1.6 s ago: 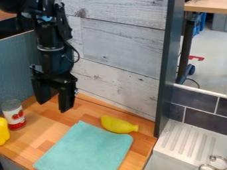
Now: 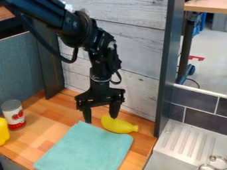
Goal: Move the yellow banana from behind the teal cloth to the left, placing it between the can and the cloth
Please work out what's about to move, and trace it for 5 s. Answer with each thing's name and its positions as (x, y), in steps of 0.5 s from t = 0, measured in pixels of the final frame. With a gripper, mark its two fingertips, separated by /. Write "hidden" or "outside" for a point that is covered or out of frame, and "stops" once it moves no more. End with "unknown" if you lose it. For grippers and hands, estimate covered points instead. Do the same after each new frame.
yellow banana: (118, 125) (118, 125) (118, 125) (117, 125) (115, 124) (108, 116) (83, 101) (64, 98) (60, 108) (59, 112) (60, 111)
black robot gripper: (89, 123)/(113, 118) (95, 126)/(117, 119) (101, 129)/(121, 121) (108, 132)/(125, 123) (110, 131)/(122, 124) (104, 124)/(115, 116) (80, 109)/(89, 101) (60, 106)/(69, 98) (55, 116)/(65, 108) (52, 117)/(64, 109) (46, 110)/(62, 101)

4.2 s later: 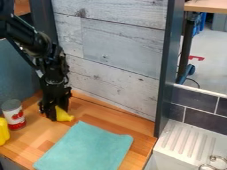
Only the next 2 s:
black robot gripper: (54, 121)/(64, 113) (50, 114)/(63, 106) (44, 107)/(61, 98) (32, 106)/(57, 100) (24, 113)/(52, 115)

